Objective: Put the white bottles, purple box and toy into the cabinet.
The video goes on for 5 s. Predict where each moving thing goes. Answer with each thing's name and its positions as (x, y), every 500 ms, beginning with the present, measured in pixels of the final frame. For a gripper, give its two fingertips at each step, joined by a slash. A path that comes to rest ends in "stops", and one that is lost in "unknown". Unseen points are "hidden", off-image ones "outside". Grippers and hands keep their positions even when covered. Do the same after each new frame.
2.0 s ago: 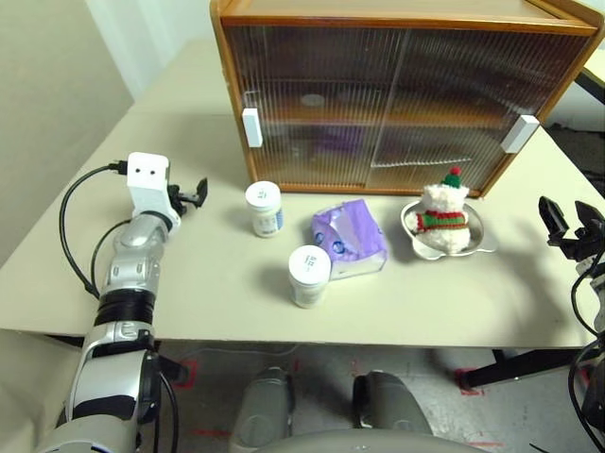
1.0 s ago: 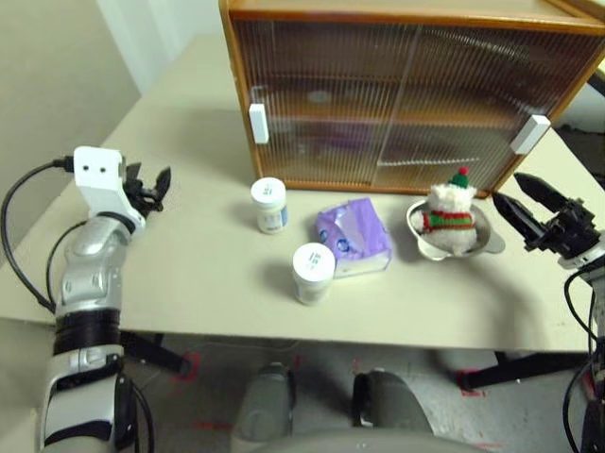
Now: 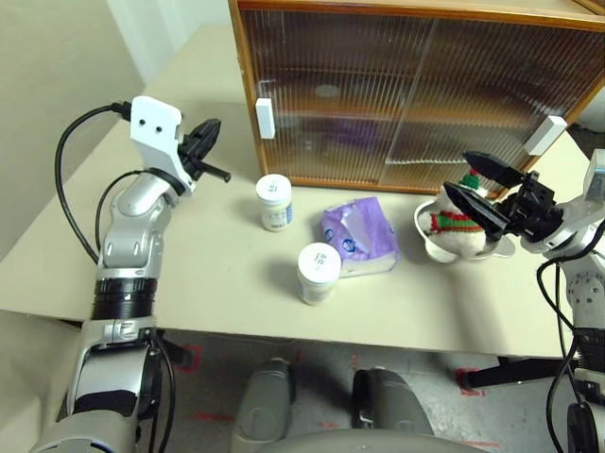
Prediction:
ribbed glass sliding door: (329, 94) (326, 95) (323, 96) (329, 97) (348, 98) (387, 101) (413, 102) (431, 103) (425, 103) (436, 105) (444, 108)
white bottle: (275, 203) (273, 203) (270, 203) (271, 203) (271, 203) (268, 204) (259, 206) (251, 210) (247, 211) (255, 209) (262, 207)
white bottle: (319, 274) (316, 273) (314, 272) (315, 271) (315, 271) (311, 271) (304, 272) (297, 274) (294, 275) (300, 273) (305, 271)
purple tissue pack: (359, 237) (357, 236) (354, 235) (354, 235) (354, 235) (351, 235) (343, 235) (335, 235) (332, 236) (339, 236) (344, 236)
left gripper: (216, 119)/(221, 122) (235, 117)/(240, 119) (250, 116)/(253, 119) (255, 113)/(259, 116) (271, 113)/(275, 116) (309, 108)/(313, 110) (333, 108)/(337, 110) (351, 103)/(354, 107) (329, 91)/(334, 94) (266, 152)/(286, 166) (220, 205)/(251, 226)
right gripper: (444, 182)/(463, 154) (441, 182)/(460, 153) (436, 181)/(457, 152) (436, 183)/(456, 153) (438, 187)/(458, 159) (444, 180)/(466, 150) (433, 187)/(448, 155) (434, 191)/(452, 157) (433, 189)/(450, 155) (421, 189)/(435, 155) (411, 190)/(423, 156)

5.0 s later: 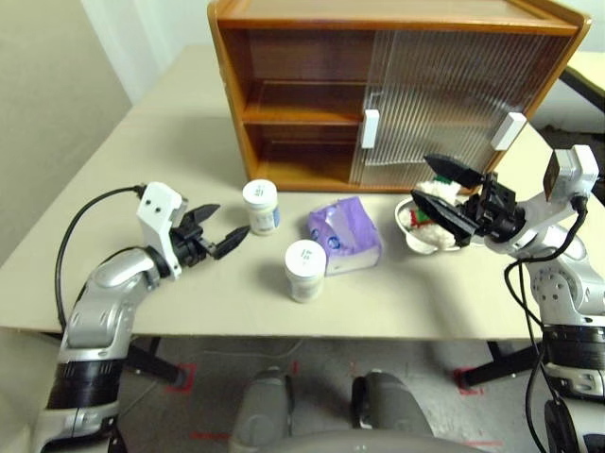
ribbed glass sliding door: (444, 108) (440, 108) (439, 108) (441, 108) (436, 107) (430, 104) (427, 101) (425, 95) (419, 88) (417, 86) (415, 85)
white bottle: (262, 207) (259, 207) (258, 209) (259, 206) (273, 169) (279, 157) (284, 149) (284, 147) (283, 141) stops
white bottle: (305, 271) (303, 272) (302, 273) (302, 273) (300, 275) (296, 275) (293, 275) (290, 275) (285, 275) stops
purple tissue pack: (344, 236) (342, 237) (341, 237) (342, 237) (338, 238) (334, 237) (331, 236) (329, 233) (324, 231) stops
left gripper: (220, 205)/(251, 226) (241, 205)/(271, 226) (250, 209)/(283, 229) (253, 208)/(282, 223) (266, 176)/(294, 187) (269, 166)/(296, 174) (272, 158)/(300, 166) (272, 156)/(300, 163) (270, 152)/(300, 158) (263, 150)/(301, 157) (256, 150)/(301, 159)
right gripper: (411, 190)/(423, 156) (411, 187)/(424, 155) (411, 187)/(424, 155) (411, 188)/(425, 156) (405, 199)/(417, 164) (394, 200)/(408, 165) (382, 197)/(401, 166) (380, 197)/(405, 168) (380, 191)/(407, 163) (375, 192)/(399, 164) (365, 197)/(387, 168)

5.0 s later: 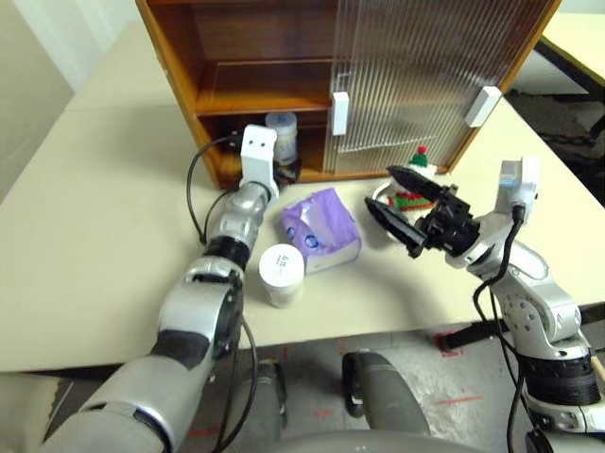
ribbed glass sliding door: (415, 85) (430, 86) (434, 88) (428, 88) (420, 89) (415, 90) (416, 92) (417, 94) (427, 97) (435, 99) (437, 99)
white bottle: (282, 138) (294, 137) (298, 137) (299, 138) (300, 138) (305, 139) (312, 140) (319, 140) (328, 141) (335, 142) (337, 143)
white bottle: (283, 275) (290, 272) (293, 271) (290, 272) (286, 273) (284, 273) (285, 273) (285, 272) (292, 270) (298, 269) (299, 269)
purple tissue pack: (321, 230) (331, 229) (334, 229) (330, 230) (325, 230) (323, 231) (324, 231) (325, 232) (331, 232) (336, 232) (337, 232)
left gripper: (256, 150)/(301, 159) (242, 160)/(282, 167) (259, 148)/(264, 150) (278, 143)/(283, 145) (291, 141)/(295, 144) (289, 145)/(297, 151) (261, 154)/(281, 168) (234, 164)/(264, 186) (238, 201)/(261, 231) (249, 232)/(263, 272) (269, 247)/(278, 290)
right gripper: (365, 197)/(387, 168) (356, 188)/(376, 158) (354, 187)/(374, 158) (357, 187)/(378, 158) (361, 188)/(383, 158) (367, 190)/(390, 161) (380, 193)/(401, 164) (393, 196)/(412, 166) (402, 217)/(414, 185) (407, 247)/(410, 206) (407, 250)/(408, 208)

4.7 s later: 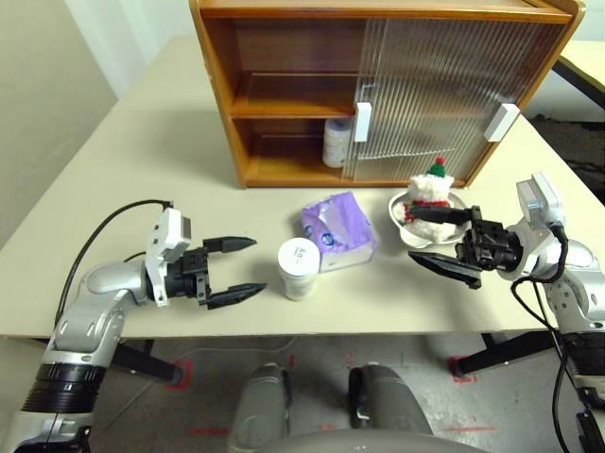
ribbed glass sliding door: (437, 99) (437, 99) (437, 99) (441, 101) (441, 101) (435, 100) (434, 97) (437, 92) (436, 87) stops
white bottle: (337, 143) (337, 143) (337, 143) (341, 144) (341, 144) (335, 143) (333, 142) (334, 138) (331, 134) stops
white bottle: (299, 269) (299, 269) (299, 269) (302, 267) (289, 242) (274, 189) (288, 158) (288, 145) (284, 137) stops
left gripper: (257, 242)/(268, 284) (277, 251)/(284, 295) (291, 262)/(297, 306) (301, 262)/(306, 299) (288, 239)/(299, 269) (267, 191)/(287, 210) (275, 166)/(299, 178) (275, 155)/(300, 164) (269, 148)/(298, 154) (262, 145)/(299, 151) (259, 155)/(303, 162)
right gripper: (407, 252)/(409, 210) (406, 249)/(408, 207) (406, 247)/(406, 204) (406, 248)/(406, 204) (403, 243)/(405, 201) (392, 234)/(398, 195) (376, 227)/(387, 191) (365, 216)/(382, 184) (360, 207)/(380, 174) (359, 216)/(379, 182) (358, 217)/(375, 183)

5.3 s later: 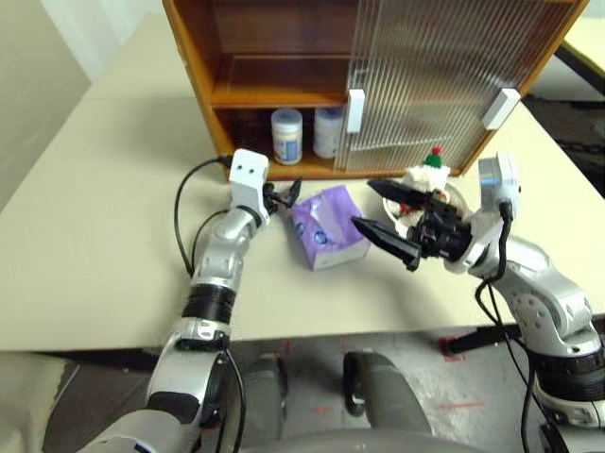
ribbed glass sliding door: (432, 84) (434, 85) (430, 93) (426, 95) (430, 97) (435, 98) (433, 98) (427, 99) (422, 101) (415, 105) (411, 104)
white bottle: (328, 132) (330, 133) (329, 138) (327, 141) (330, 141) (334, 143) (332, 143) (328, 144) (325, 145) (322, 147) (318, 147)
white bottle: (287, 136) (289, 138) (289, 143) (287, 145) (291, 146) (295, 146) (294, 146) (290, 148) (287, 149) (286, 151) (282, 152)
purple tissue pack: (331, 228) (332, 228) (330, 231) (328, 223) (309, 161) (290, 90) (297, 77) (296, 72) (295, 79) (290, 82) (278, 80)
left gripper: (259, 172)/(302, 177) (267, 194)/(297, 194) (304, 236)/(320, 232) (304, 235)/(309, 226) (285, 179)/(288, 169) (266, 116)/(267, 105) (279, 101)/(279, 90) (282, 93)/(282, 80) (288, 114)/(294, 102) (310, 96)/(315, 98) (299, 98)/(305, 100)
right gripper: (351, 217)/(367, 182) (354, 215)/(369, 181) (354, 215)/(370, 181) (354, 214)/(370, 179) (353, 202)/(372, 167) (353, 190)/(375, 153) (353, 180)/(380, 140) (353, 183)/(380, 142) (348, 196)/(370, 153) (344, 197)/(365, 154) (348, 197)/(371, 157)

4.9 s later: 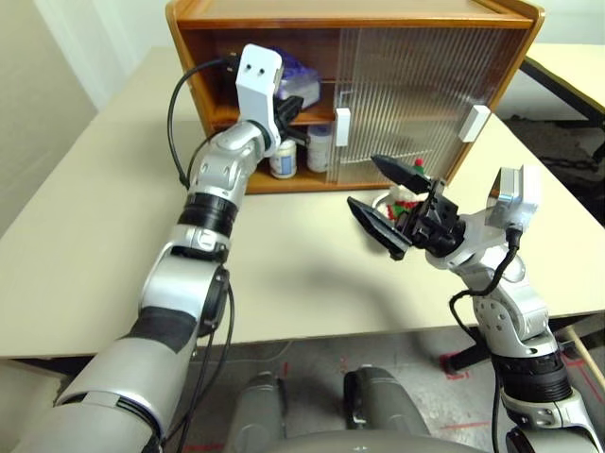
ribbed glass sliding door: (412, 104) (404, 103) (396, 104) (394, 105) (394, 105) (376, 105) (337, 106) (299, 106) (309, 96) (303, 89) (270, 91)
white bottle: (320, 147) (314, 147) hidden (305, 148) hidden hidden hidden (297, 145) (313, 137) (310, 133) (306, 133)
white bottle: (283, 152) (277, 153) hidden (270, 156) (270, 156) (267, 155) (265, 153) (263, 151) (276, 142) (272, 138) (268, 138)
purple tissue pack: (281, 80) (268, 81) (258, 84) (253, 87) (253, 87) (250, 87) (250, 89) (249, 90) (265, 79) (257, 72) (252, 72)
left gripper: (297, 96)/(302, 99) (308, 103)/(313, 106) (339, 124)/(344, 128) (360, 130)/(364, 133) (340, 120)/(344, 122) (316, 119)/(321, 122) (270, 120)/(275, 123) (225, 121)/(229, 123) (219, 116)/(223, 118) (249, 113)/(254, 115) (223, 112)/(228, 114)

